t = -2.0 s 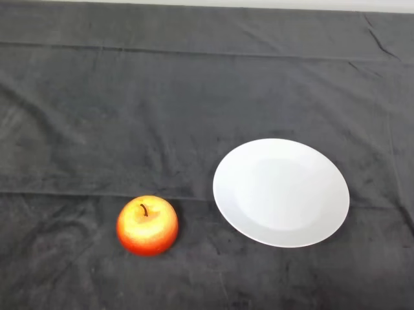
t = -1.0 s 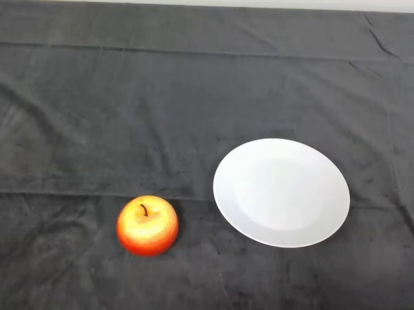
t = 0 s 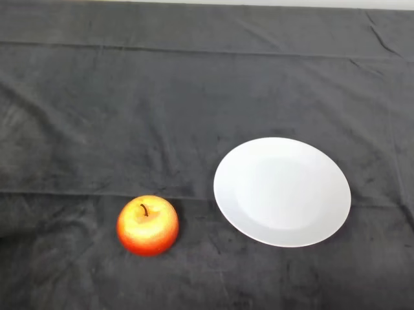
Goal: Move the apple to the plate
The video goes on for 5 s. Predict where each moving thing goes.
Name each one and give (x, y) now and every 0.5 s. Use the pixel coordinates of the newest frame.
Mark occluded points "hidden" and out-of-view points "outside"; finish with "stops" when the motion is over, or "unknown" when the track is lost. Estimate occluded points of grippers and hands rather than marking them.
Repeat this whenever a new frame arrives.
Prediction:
red and yellow apple: (148, 225) (148, 225) (148, 225) (148, 225) (149, 225) (160, 226) (171, 198) (230, 163) (281, 174) (289, 180) (278, 187)
robot's left hand: outside (47, 187) (102, 203) (143, 225) (169, 232) (174, 233) (214, 194) (263, 191) (294, 198) (293, 180) (281, 168)

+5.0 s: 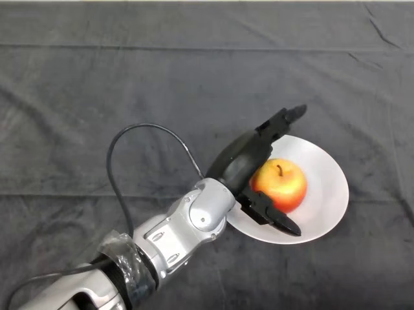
robot's left hand: (281, 168) (233, 103) (65, 81) outside outside stops

